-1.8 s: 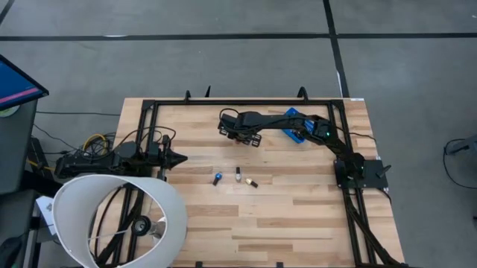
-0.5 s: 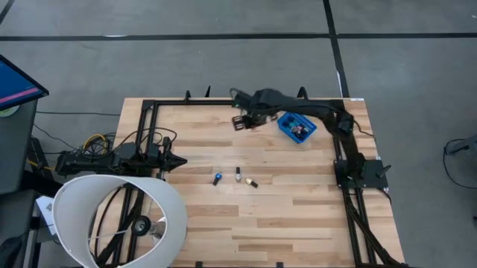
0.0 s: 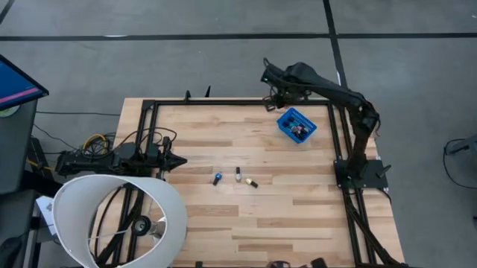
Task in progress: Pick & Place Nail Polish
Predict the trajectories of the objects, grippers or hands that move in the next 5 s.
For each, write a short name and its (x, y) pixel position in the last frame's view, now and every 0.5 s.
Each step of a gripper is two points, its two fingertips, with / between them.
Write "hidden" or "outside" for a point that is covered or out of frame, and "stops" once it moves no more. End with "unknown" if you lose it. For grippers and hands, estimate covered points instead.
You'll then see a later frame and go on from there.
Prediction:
right gripper: (279, 100)/(284, 103) (293, 115)/(297, 118) (291, 121)/(296, 124) (289, 121)/(298, 125) (277, 117)/(286, 122) (249, 165)/(259, 170) (247, 173)/(257, 178) (246, 179)/(255, 184) (247, 179)/(254, 183) (248, 179)/(253, 183) (250, 163)/(254, 166)

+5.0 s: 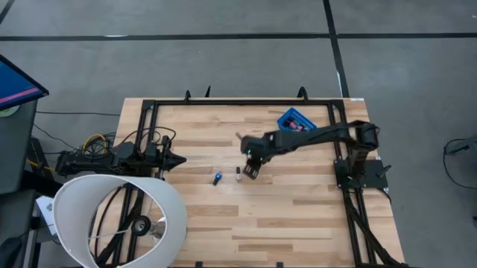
right gripper: (250, 163)/(254, 166) (279, 117)/(284, 120) (286, 117)/(291, 120) (289, 118)/(293, 121) (290, 119)/(295, 123) (284, 119)/(293, 124) (265, 121)/(273, 127) (244, 149)/(252, 154) (240, 159)/(249, 163) (237, 169)/(246, 171) (235, 175)/(243, 176)

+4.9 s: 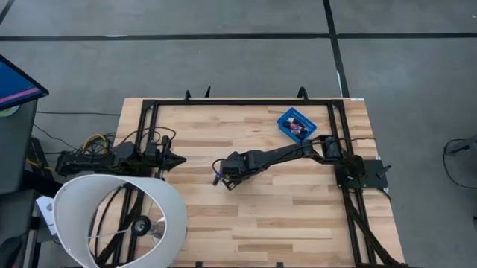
right gripper: (234, 177)/(243, 178) (238, 169)/(244, 170) (251, 145)/(256, 147) (298, 122)/(303, 125) (303, 125)/(308, 129) (303, 127)/(308, 130) (297, 121)/(304, 126) (278, 119)/(285, 126) (246, 132)/(249, 142) (220, 147)/(222, 158) (203, 165)/(207, 176)

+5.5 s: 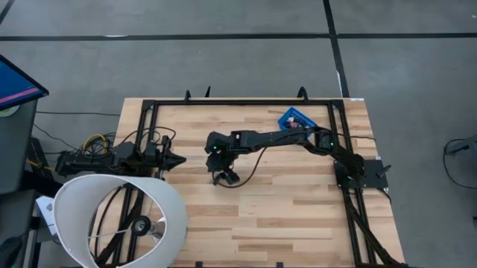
blue nail polish bottle: (218, 179) (218, 179) (217, 178) (217, 177) hidden hidden hidden hidden hidden hidden (300, 125)
right gripper: (211, 172)/(220, 178) (213, 175)/(222, 179) (214, 175)/(221, 178) (214, 174)/(221, 178) (219, 156)/(224, 159) (248, 116)/(253, 119) (280, 102)/(285, 105) (290, 108)/(296, 112) (294, 118)/(301, 122) (292, 108)/(297, 114) (287, 103)/(289, 109)

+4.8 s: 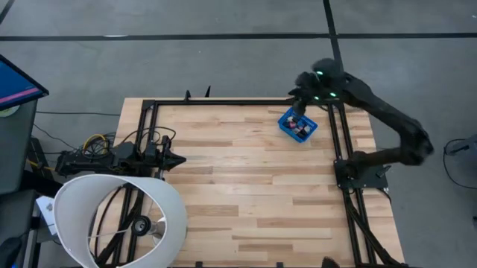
right gripper: (288, 94)/(291, 102) (293, 124)/(294, 127) (313, 136)/(313, 137) (309, 142)/(309, 144) (301, 148)/(301, 150) (298, 152)/(298, 153) stops

